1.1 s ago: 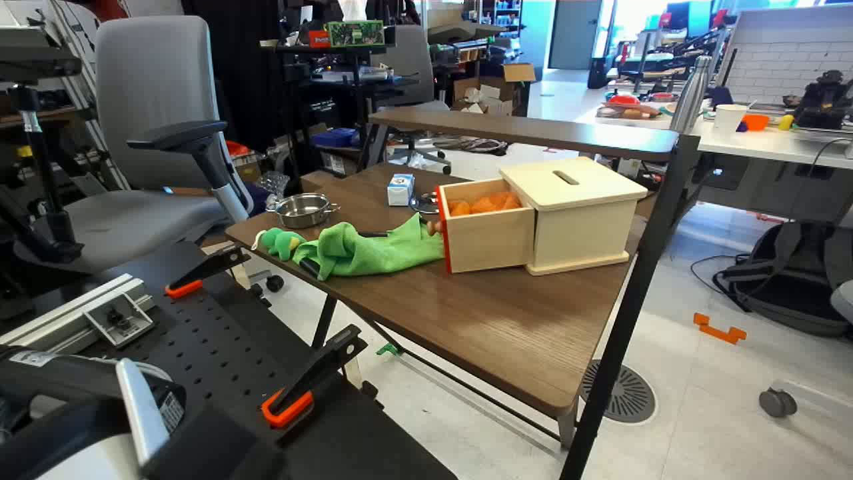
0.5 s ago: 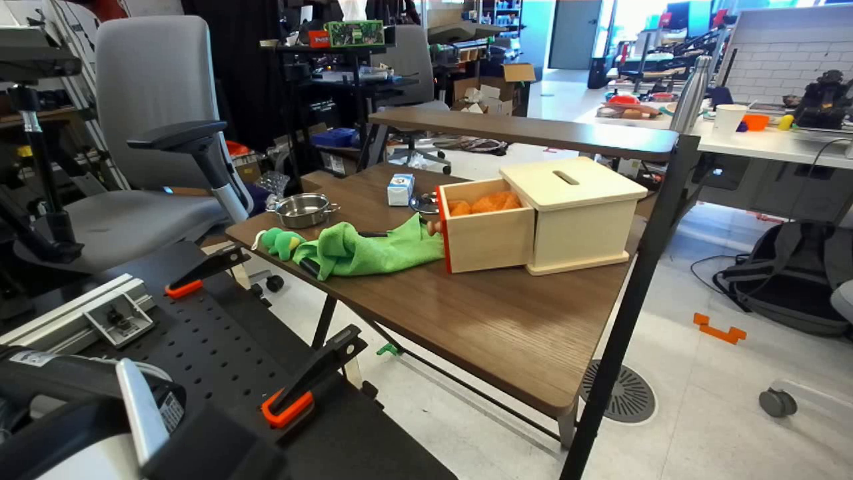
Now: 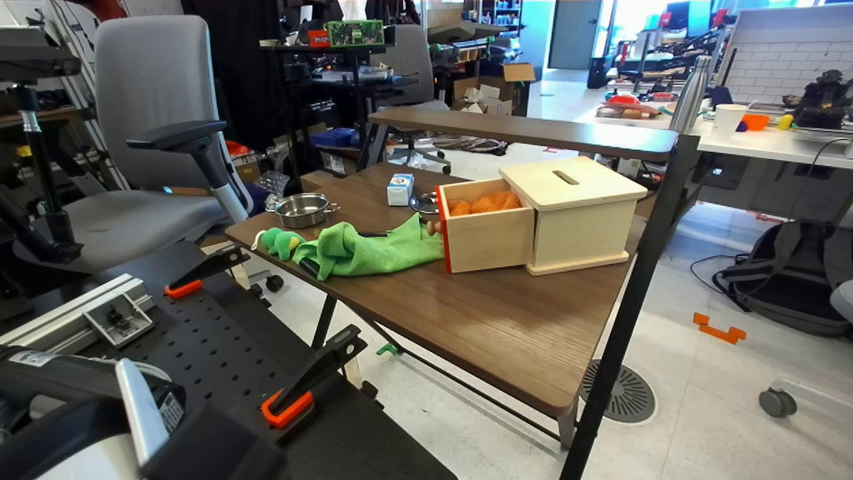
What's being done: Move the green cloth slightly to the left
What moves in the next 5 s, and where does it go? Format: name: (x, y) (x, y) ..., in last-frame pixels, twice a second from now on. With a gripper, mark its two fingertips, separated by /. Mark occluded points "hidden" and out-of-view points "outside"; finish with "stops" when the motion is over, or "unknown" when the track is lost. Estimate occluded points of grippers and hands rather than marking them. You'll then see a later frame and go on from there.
green cloth: (372, 249) (372, 249) (372, 249) (372, 249) (372, 249) (372, 249) (372, 249) (372, 249) (373, 240) (373, 223) (373, 202)
wooden drawer with red front: (486, 227) (486, 227) (486, 227) (486, 227) (486, 227) (486, 227) (486, 227) (486, 227) (482, 225) (473, 223) (466, 221)
gripper: outside (377, 76)/(351, 68) (383, 147)/(364, 134) (378, 185)/(361, 171) (384, 212)/(367, 195) (390, 230)/(373, 212) (390, 238)/(378, 225) (390, 240)/(387, 238) (394, 233)/(393, 232) (396, 194)/(395, 193) (394, 164)/(393, 164)

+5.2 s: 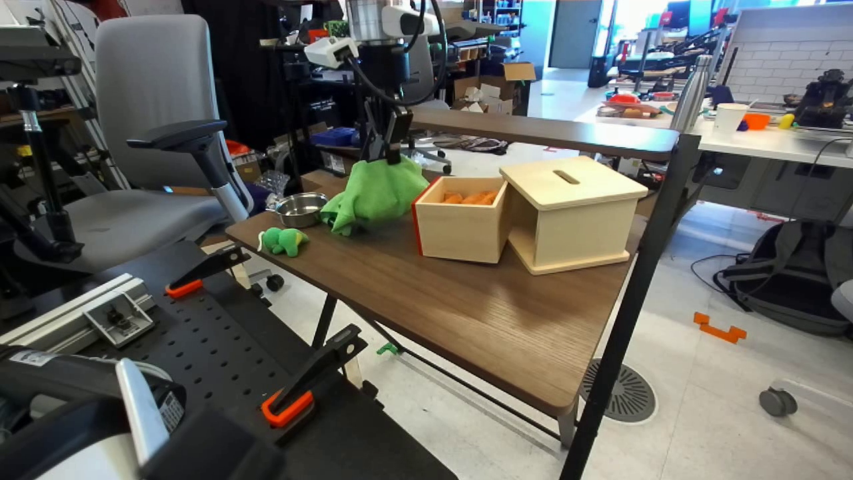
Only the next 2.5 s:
green cloth: (373, 193) (370, 182) (355, 197) (346, 232) stops
gripper: (394, 163)/(394, 162) (383, 143)/(382, 143) (364, 169)/(362, 168) (360, 223)/(358, 222) (371, 236)/(358, 232) (392, 213)/(360, 206)

